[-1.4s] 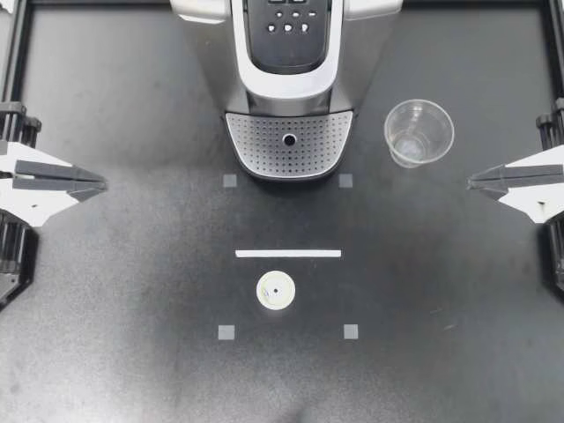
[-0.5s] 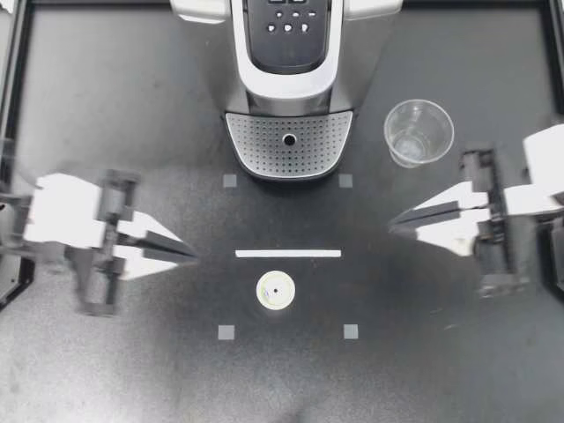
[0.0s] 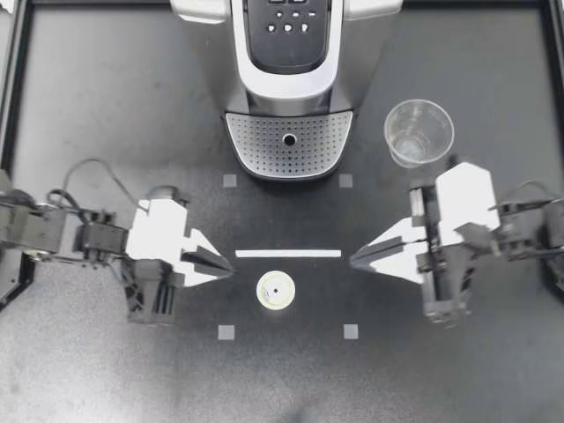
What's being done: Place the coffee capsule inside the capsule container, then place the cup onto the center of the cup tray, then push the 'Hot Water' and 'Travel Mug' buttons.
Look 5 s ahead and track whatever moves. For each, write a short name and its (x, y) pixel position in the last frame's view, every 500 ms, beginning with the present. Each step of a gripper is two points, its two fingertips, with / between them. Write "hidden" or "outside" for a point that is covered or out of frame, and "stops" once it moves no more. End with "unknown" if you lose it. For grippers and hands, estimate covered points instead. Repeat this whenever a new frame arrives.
silver and black coffee machine lid: (287, 48) (287, 48) (287, 48) (287, 48) (287, 48) (287, 48) (287, 48) (287, 48) (287, 48) (287, 42) (287, 35)
robot's left gripper: (232, 269)/(231, 280) (250, 252)/(243, 313) (269, 260)/(262, 320) (279, 263)/(272, 323) (285, 265)/(278, 324) (286, 275)/(282, 314) (284, 273)/(279, 312) (277, 269)/(273, 309) stops
robot's right gripper: (356, 260)/(356, 256) (326, 272)/(326, 267) (310, 284)/(310, 280) (303, 287)/(303, 283) (297, 289)/(297, 285) (296, 289)/(296, 285) (293, 268)/(293, 264) (297, 150)/(298, 147) (292, 104)/(294, 100) (302, 81)/(303, 77) outside

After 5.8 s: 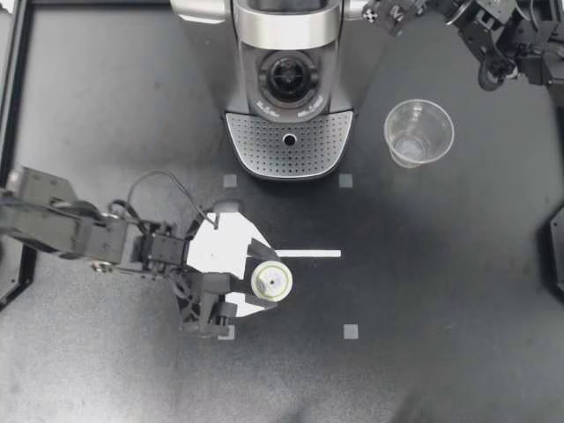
white coffee capsule: (271, 281) (276, 221) (280, 160) (285, 100) (286, 91) (289, 88) (288, 79) (288, 79) (288, 79) (288, 79) hidden
silver and black coffee machine lid: (287, 18) (287, 18) (287, 18) (287, 18) (287, 18) (287, 18) (287, 18) (287, 18) (287, 18) (287, 24) (287, 36)
robot's left gripper: (282, 266)/(278, 308) (282, 230)/(272, 277) (290, 112)/(282, 163) (290, 81)/(287, 132) (291, 70)/(289, 121) (297, 61)/(293, 130) (295, 61)/(292, 132) (261, 151)/(261, 223) (251, 193)/(246, 261) stops

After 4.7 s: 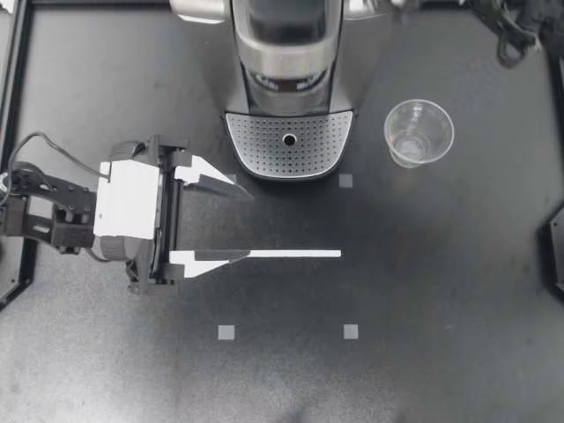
clear plastic cup: (419, 133) (419, 133) (419, 133) (419, 133) (419, 133) (419, 133) (419, 133) (419, 133) (412, 134) (381, 137) (349, 140)
silver and black coffee machine lid: (287, 30) (287, 41) (287, 48) stops
robot's left gripper: (250, 194)/(245, 262) (250, 194)/(245, 262) (252, 198)/(246, 266) (254, 204)/(247, 272) (258, 212)/(248, 280) (261, 217)/(251, 284) (261, 217)/(251, 284) (258, 219)/(248, 284) stops
robot's right gripper: outside outside (325, 27)/(326, 24) (433, 60)/(434, 58) (476, 126)/(477, 125) (478, 133)/(490, 134) (457, 129)/(476, 131) (447, 129)/(468, 131) (451, 131)/(460, 132) (440, 136)/(441, 136) (385, 130)/(386, 130)

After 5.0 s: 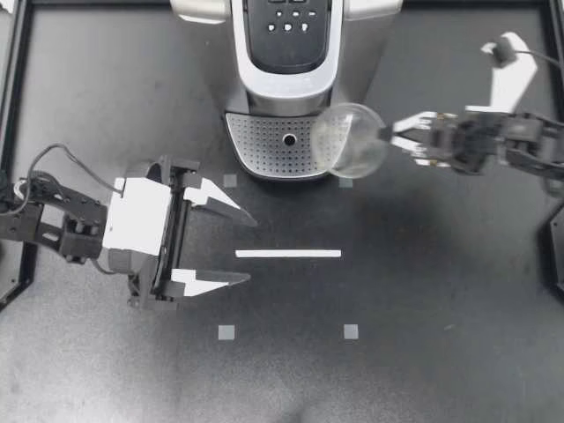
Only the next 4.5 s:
clear plastic cup: (349, 140) (319, 135) (299, 130) (293, 128) stops
robot's left gripper: (255, 219)/(244, 285) (255, 220)/(244, 286) (252, 221)/(242, 286) (252, 221)/(241, 286) (252, 223)/(241, 289) (248, 224)/(237, 289) (234, 221)/(225, 286) (234, 224)/(229, 278) (229, 210)/(224, 262) (224, 210)/(216, 264)
robot's right gripper: (385, 130)/(386, 130) (344, 123)/(345, 123) (333, 117)/(334, 118) (329, 116)/(330, 116) (321, 114)/(334, 115) (322, 113)/(339, 115) (364, 153)/(378, 145) (364, 242)/(365, 213) (369, 219)/(367, 189) (357, 219)/(355, 189)

